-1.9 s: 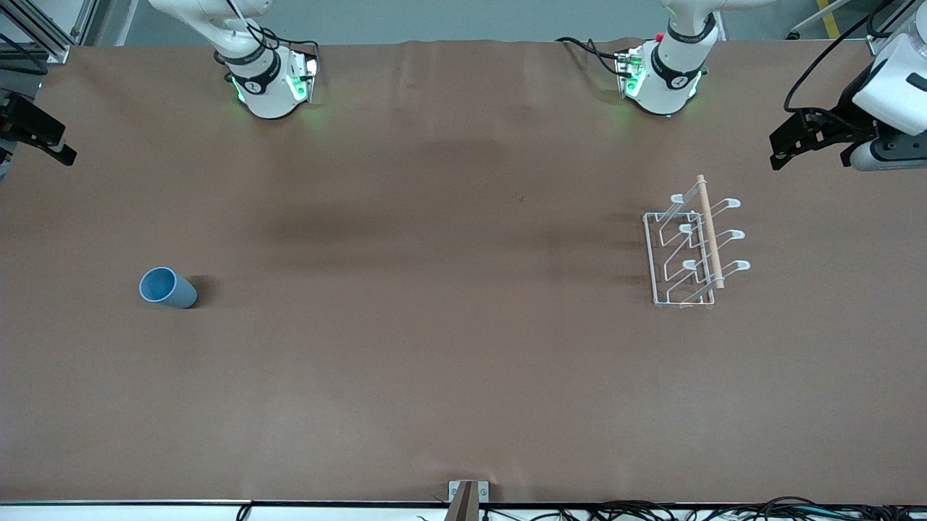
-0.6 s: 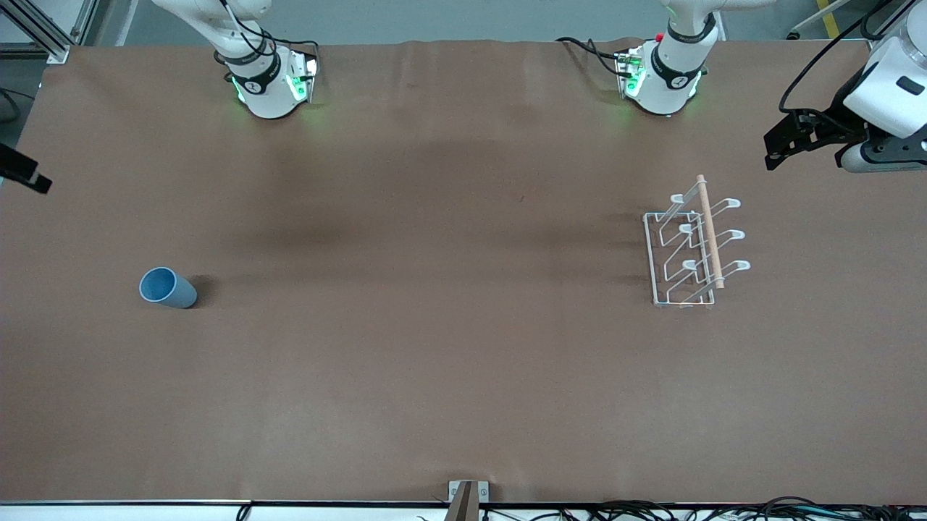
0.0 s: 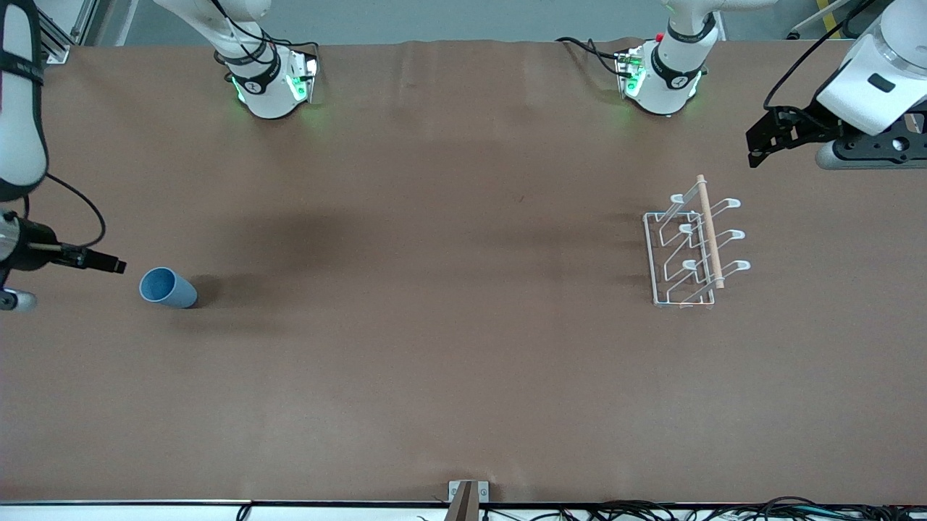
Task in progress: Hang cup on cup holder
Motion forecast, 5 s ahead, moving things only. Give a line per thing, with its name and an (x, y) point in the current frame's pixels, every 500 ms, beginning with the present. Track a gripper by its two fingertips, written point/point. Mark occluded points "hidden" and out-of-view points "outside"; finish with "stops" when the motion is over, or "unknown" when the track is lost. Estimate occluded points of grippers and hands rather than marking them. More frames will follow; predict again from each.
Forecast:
blue cup: (168, 288) (168, 288) (168, 288) (168, 288) (170, 285) (164, 274) (206, 229) (263, 181) (302, 159) (340, 138) (351, 127)
robot's left gripper: (754, 156)/(818, 155) (733, 151)/(797, 153) (729, 155)/(793, 157) (730, 153)/(794, 154) (730, 152)/(794, 154) (729, 151)/(792, 153) (701, 151)/(763, 157) (608, 130)/(665, 147) (514, 93)/(561, 121) (448, 70)/(483, 108) (420, 68)/(446, 112)
robot's right gripper: (81, 260)/(123, 268) (95, 272)/(131, 278) (117, 275)/(149, 280) (137, 276)/(161, 280) (153, 279)/(155, 279) (136, 273)/(138, 274) (185, 227)/(186, 227) (252, 172)/(253, 170) (302, 152)/(303, 150) (321, 147)/(322, 145) (330, 137)/(331, 135)

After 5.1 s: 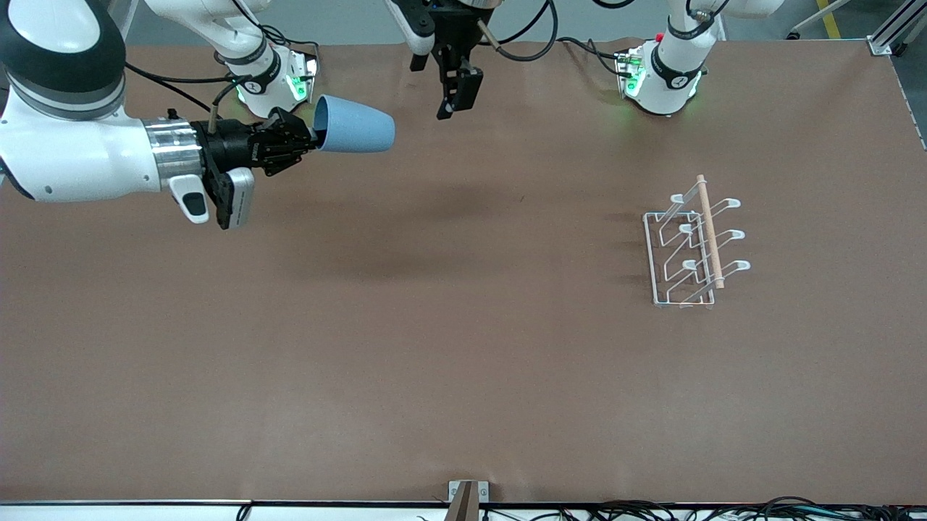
blue cup: (352, 126) (361, 120) (363, 119) (365, 117) (428, 158) (549, 220) (632, 254) (684, 264) (700, 260) stops
robot's left gripper: (416, 69)/(442, 113) (378, 87)/(398, 134) (367, 100)/(386, 145) (370, 112)/(383, 147) (436, 144)/(453, 177) (564, 200)/(585, 230) (667, 240)/(680, 273) (706, 246)/(712, 279) (725, 239)/(733, 271) (718, 232)/(727, 262) (725, 235)/(734, 264)
robot's right gripper: (332, 136)/(333, 134) (340, 131)/(341, 129) (344, 127)/(344, 125) (345, 128)/(346, 126) (334, 136)/(342, 116) (246, 172)/(270, 141) (148, 175)/(190, 151) (92, 178)/(142, 155) (80, 183)/(137, 168) (96, 182)/(152, 176) (80, 177)/(140, 172)

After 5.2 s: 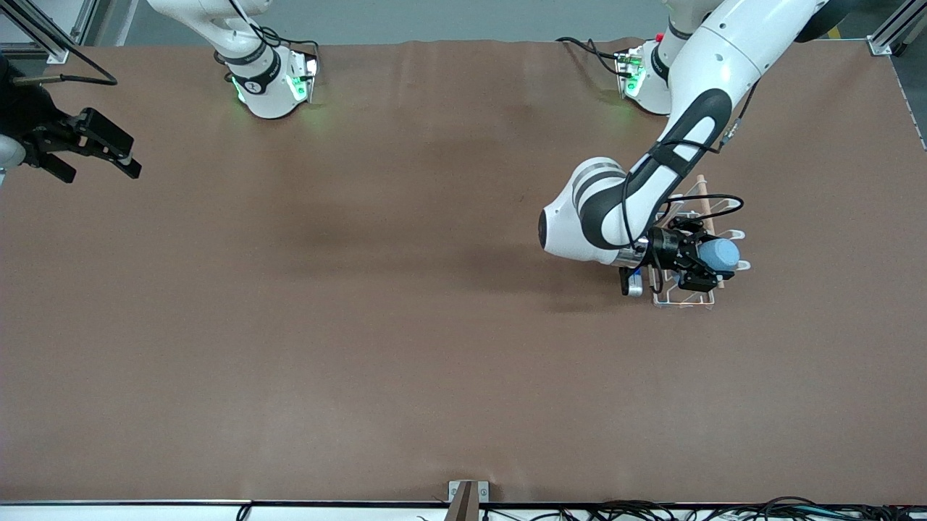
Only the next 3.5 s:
blue cup: (707, 259) (696, 263) (679, 269) stops
robot's left gripper: (728, 238)/(736, 268) (722, 238)/(730, 272) (715, 237)/(726, 275) (660, 228)/(693, 255) (606, 232)/(654, 238) (648, 229)/(709, 229) (739, 195)/(802, 195) (764, 162)/(825, 159)
robot's right gripper: (78, 178)/(138, 173) (81, 178)/(139, 174) (80, 181)/(138, 179) (66, 183)/(126, 183) (52, 195)/(111, 197) (37, 197)/(95, 201) (18, 191)/(77, 196) (28, 192)/(87, 196)

